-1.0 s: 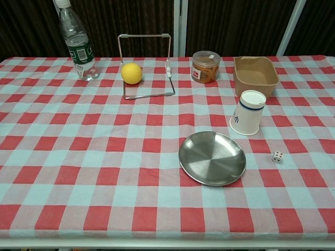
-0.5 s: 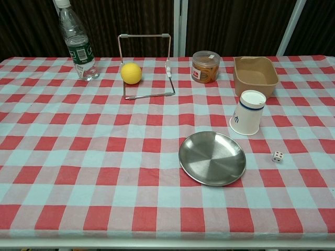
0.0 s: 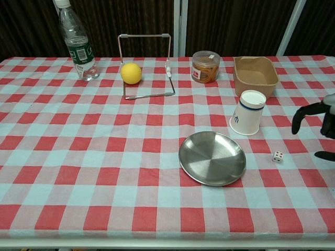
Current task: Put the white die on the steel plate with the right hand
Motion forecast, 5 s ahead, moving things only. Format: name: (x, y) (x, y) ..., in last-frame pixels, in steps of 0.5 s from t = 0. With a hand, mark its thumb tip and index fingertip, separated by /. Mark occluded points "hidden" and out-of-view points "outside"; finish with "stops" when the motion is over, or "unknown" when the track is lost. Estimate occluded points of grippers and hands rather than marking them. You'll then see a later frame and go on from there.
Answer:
white die: (277, 157) (277, 157) (275, 154) (244, 149) (210, 162) (203, 164) (203, 164) (203, 164) hidden hidden hidden
white paper cup with blue stripe: (248, 113) (248, 113) (248, 113) (248, 113) (248, 113) (248, 113) (247, 113) (240, 117) (216, 140) (205, 149) (209, 141)
silver and black robot hand: (315, 154)/(294, 133) (284, 161)/(268, 146) (278, 158)/(271, 152) (249, 152)/(237, 142) (234, 143)/(209, 114) (263, 105)/(243, 63) (262, 118)/(245, 86) (248, 117)/(235, 96) (228, 141)/(208, 118) (218, 150)/(196, 127) (221, 143)/(201, 121)

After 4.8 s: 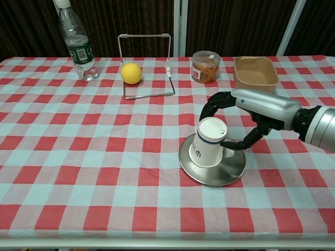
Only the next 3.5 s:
white paper cup with blue stripe: (208, 142) (209, 140) (207, 144) (205, 147) (209, 141) (225, 110) (242, 108) (246, 110)
silver and black robot hand: (221, 144)/(200, 122) (221, 141)/(202, 120) (220, 146)/(200, 123) (218, 148)/(198, 126) (222, 143)/(202, 121) (238, 112)/(221, 88) (256, 102)/(241, 64) outside

